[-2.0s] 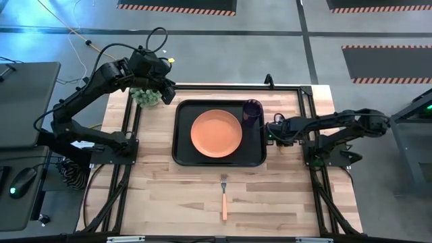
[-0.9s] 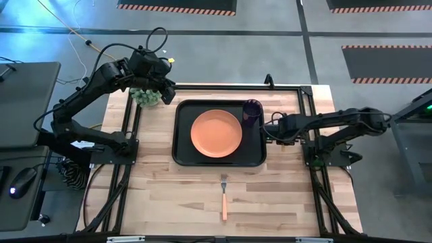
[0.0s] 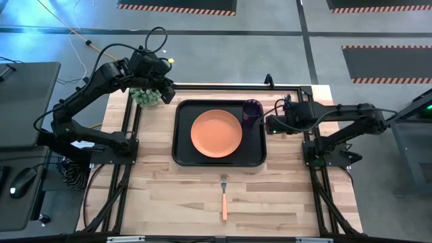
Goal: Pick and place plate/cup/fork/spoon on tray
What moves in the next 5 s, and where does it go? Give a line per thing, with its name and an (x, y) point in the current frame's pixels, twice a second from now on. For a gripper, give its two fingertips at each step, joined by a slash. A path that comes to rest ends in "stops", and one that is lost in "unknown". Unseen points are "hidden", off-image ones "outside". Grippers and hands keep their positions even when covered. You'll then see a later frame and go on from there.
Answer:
spoon with orange handle: (286, 116) (281, 107) (267, 104) (249, 116) (240, 119) (234, 112) (229, 109) (219, 110) (213, 109) stops
robot's left gripper: (173, 82)/(176, 85) (173, 82)/(175, 85) (169, 81)/(172, 85) (169, 81)/(172, 85) (167, 79)/(171, 83) (173, 86)/(177, 89) (175, 90)/(181, 92) (182, 103)/(187, 105) (196, 104)/(201, 107) (207, 106)/(212, 108) (211, 103)/(216, 106)
robot's right gripper: (283, 127)/(284, 127) (278, 118)/(279, 118) (262, 115)/(263, 115) (245, 126)/(246, 126) (243, 134)/(244, 134) (236, 123)/(237, 123) (232, 120)/(233, 120) (220, 122)/(221, 121) (214, 120)/(214, 120) stops

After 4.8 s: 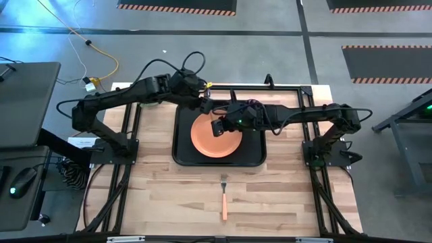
spoon with orange handle: (211, 109) (211, 109) (211, 109) (211, 109) (209, 110) (202, 109) (191, 107) (187, 113) (186, 128) (183, 136) (184, 136)
robot's left gripper: (210, 104)/(215, 106) (212, 106)/(217, 109) (213, 106)/(216, 107) (214, 106)/(215, 106) (213, 107)/(213, 107) (207, 106)/(207, 107) (196, 102)/(196, 102) (191, 111)/(191, 111) (192, 125)/(192, 125) (188, 132)/(188, 132) (189, 132)/(189, 132)
robot's right gripper: (213, 123)/(214, 122) (212, 122)/(213, 122) (212, 123)/(213, 122) (212, 123)/(213, 122) (212, 123)/(214, 122) (213, 121)/(215, 120) (222, 109)/(224, 108) (241, 94)/(243, 93) (251, 91)/(252, 89) stops

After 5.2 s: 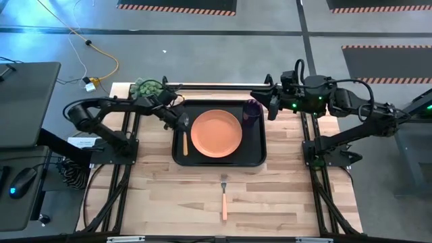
robot's right gripper: (251, 93)/(252, 91) (251, 93)/(252, 91) (251, 93)/(252, 91) (251, 95)/(252, 93) (251, 96)/(253, 94) (251, 99)/(252, 97) (251, 101)/(253, 99) stops

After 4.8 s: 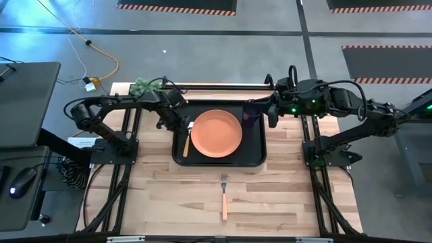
robot's left gripper: (182, 134)/(184, 134) (185, 137)/(186, 137) (184, 142)/(187, 143) (184, 144)/(188, 144) (185, 147)/(189, 148) (185, 148)/(188, 148) (186, 148)/(188, 148) (183, 146)/(185, 146) (183, 143)/(184, 143) (179, 140)/(180, 140) (177, 142)/(178, 142)

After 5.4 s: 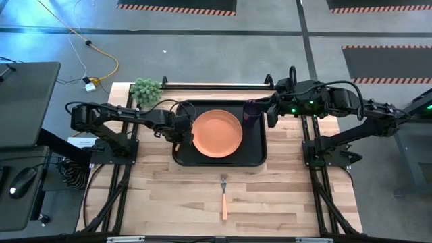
robot's left gripper: (179, 141)/(180, 141) (179, 139)/(179, 139) (177, 136)/(177, 136) (179, 133)/(179, 133) (179, 133)/(180, 134) (177, 135)/(178, 136) (179, 134)/(180, 135) (179, 136)/(181, 137) (187, 128)/(188, 129) (190, 114)/(192, 115) (190, 116)/(191, 118)

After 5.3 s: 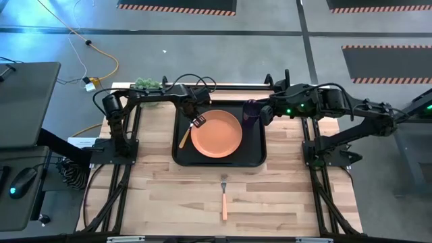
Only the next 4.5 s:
robot's left gripper: (192, 116)/(193, 117) (192, 116)/(193, 117) (192, 119)/(193, 120) (192, 119)/(193, 120) (191, 118)/(193, 120) (189, 119)/(190, 120) (192, 120)/(193, 121) (189, 121)/(191, 122) (186, 125)/(187, 126) (183, 124)/(184, 126)

